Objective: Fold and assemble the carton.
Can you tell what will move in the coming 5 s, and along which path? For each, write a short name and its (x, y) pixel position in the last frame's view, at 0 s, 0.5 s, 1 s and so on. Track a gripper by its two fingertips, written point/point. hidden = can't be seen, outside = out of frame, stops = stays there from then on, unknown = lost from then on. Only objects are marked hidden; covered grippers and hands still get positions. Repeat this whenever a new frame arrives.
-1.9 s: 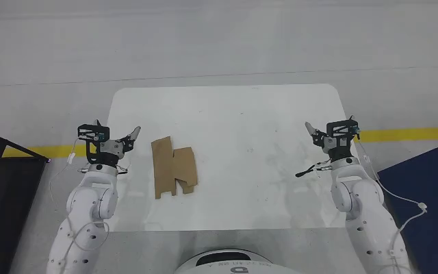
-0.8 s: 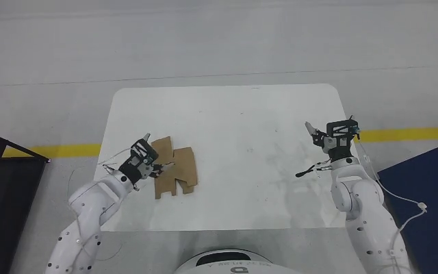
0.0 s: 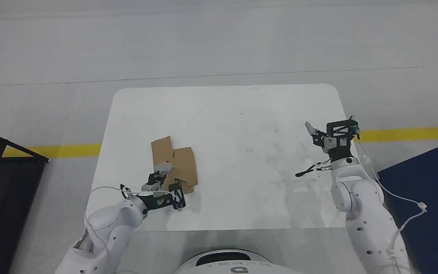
brown cardboard carton: (173, 166) (173, 166) (173, 166) (173, 165) (175, 157) (188, 142) (196, 116) (212, 106) (231, 105) (240, 104) (236, 107)
robot's left gripper: (167, 161)/(176, 196) (178, 161)/(183, 187) (178, 162)/(181, 186) (181, 166)/(182, 182) (181, 164)/(181, 165) (195, 138)/(195, 138) (186, 117)/(186, 117) (184, 104)/(184, 104) (222, 98)/(222, 98) (227, 98)/(227, 98) (229, 102)/(229, 102)
robot's right gripper: (305, 123)/(349, 116) (305, 123)/(349, 116) (305, 123)/(349, 116) (305, 123)/(349, 116) (305, 123)/(349, 116) (305, 123)/(349, 116) (267, 137)/(302, 116) (254, 141)/(287, 115) (215, 159)/(244, 124) (221, 137)/(248, 121) (241, 126)/(241, 126)

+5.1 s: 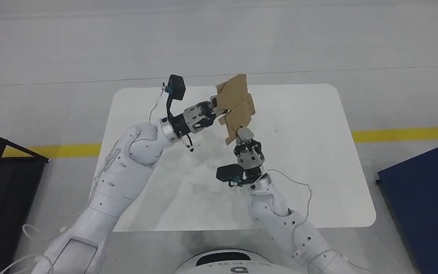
brown cardboard carton: (235, 108) (244, 112) (270, 106) (265, 111) (266, 75) (249, 89) (250, 92) (269, 85) (281, 82) (258, 99) (263, 92)
robot's left gripper: (229, 103)/(230, 103) (181, 103)/(195, 125) (168, 110)/(186, 140) stops
robot's right gripper: (239, 126)/(240, 126) (256, 134)/(256, 133) (286, 127)/(286, 127) (285, 128)/(285, 128) (276, 100)/(276, 99) (265, 118)/(265, 117) (262, 111)/(263, 111) (275, 116)/(275, 116) (291, 105)/(291, 104) (262, 123)/(263, 123) (277, 118)/(278, 118)

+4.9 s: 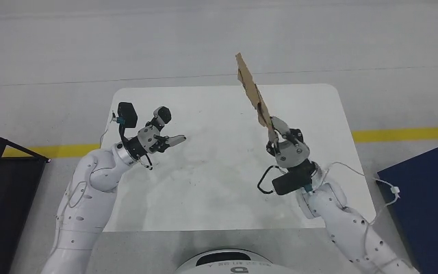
brown cardboard carton: (254, 92) (282, 95) (243, 117) (239, 130) (242, 141) (240, 151) (235, 159) (234, 162) stops
robot's left gripper: (168, 110)/(186, 140) (168, 110)/(186, 140) (168, 110)/(186, 140) (168, 110)/(186, 140) (170, 107)/(184, 136) (180, 106)/(185, 129) (215, 125)/(201, 132) (214, 133)/(210, 139) (218, 147)/(214, 155) (216, 150)/(216, 151) (217, 149)/(214, 154)
robot's right gripper: (268, 118)/(269, 117) (293, 117)/(293, 116) (259, 133)/(259, 133) (258, 138)/(259, 138) (257, 154)/(257, 154) (260, 159)/(260, 159) (251, 171)/(251, 171) stops

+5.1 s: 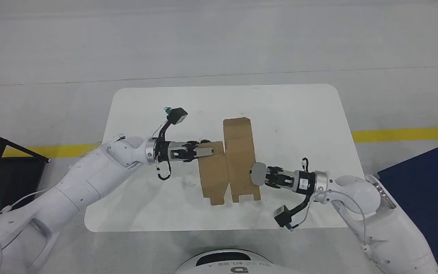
brown cardboard carton: (230, 163) (218, 151) (222, 150) (224, 154) (218, 152) (211, 150) (211, 141) (217, 130) (218, 125) (207, 114) (195, 102)
robot's left gripper: (215, 150)/(215, 151) (203, 138)/(203, 138) (208, 140)/(208, 140) (213, 142)/(213, 142) (216, 137)/(216, 137) (217, 132)/(217, 132) (205, 117)/(205, 117) (203, 114)/(203, 114) (203, 110)/(203, 110) (182, 93)/(181, 92) (182, 97)/(182, 97)
robot's right gripper: (249, 172)/(249, 172) (248, 173)/(245, 176) (263, 156)/(259, 162) (250, 161)/(238, 168) (233, 167)/(223, 182) (222, 168)/(212, 185) (227, 163)/(219, 180) (228, 159)/(229, 175) (226, 158)/(232, 177) (231, 156)/(254, 175) (237, 148)/(273, 158)

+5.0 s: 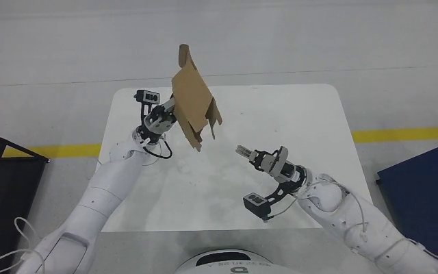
brown cardboard carton: (195, 102) (197, 107) (214, 118) (218, 119) (215, 119) (205, 120) (203, 117) (202, 109) (207, 115) stops
robot's left gripper: (182, 97)/(182, 97) (180, 101)/(180, 101) (191, 110)/(191, 110) (199, 108)/(199, 108) (205, 106)/(205, 107) (198, 100)/(198, 100) (194, 100)/(193, 100) (186, 97)/(185, 97) (193, 102)/(193, 102) (198, 107)/(198, 107) (192, 103)/(192, 103)
robot's right gripper: (237, 148)/(273, 158) (230, 152)/(275, 153) (232, 148)/(282, 124) (228, 155)/(260, 109) (208, 170)/(230, 119) (200, 178)/(217, 126) (213, 164)/(238, 114) (246, 142)/(285, 103) (231, 141)/(267, 102) (215, 149)/(247, 106) (233, 152)/(268, 106)

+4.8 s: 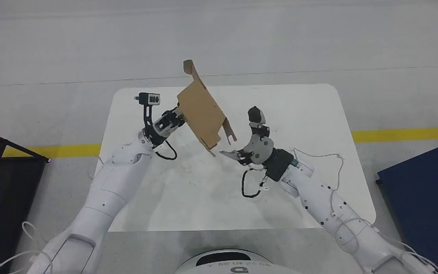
brown cardboard carton: (203, 112) (205, 115) (207, 119) (213, 122) (214, 122) (202, 119) (213, 126) (221, 132) (215, 129) (216, 129) (220, 141)
robot's left gripper: (192, 103)/(192, 103) (198, 108)/(198, 108) (200, 109)/(200, 109) (203, 112)/(203, 112) (206, 117)/(206, 116) (200, 113)/(200, 112) (208, 120)/(207, 120) (211, 125)/(211, 124) (209, 124)/(209, 124) (209, 124)/(208, 123) (211, 132)/(211, 132)
robot's right gripper: (219, 154)/(251, 108) (231, 144)/(266, 103) (229, 146)/(265, 103) (226, 151)/(260, 106) (224, 154)/(257, 108) (216, 157)/(246, 110) (232, 157)/(266, 110) (227, 163)/(261, 113) (220, 163)/(251, 114) (216, 168)/(246, 117) (250, 149)/(290, 105)

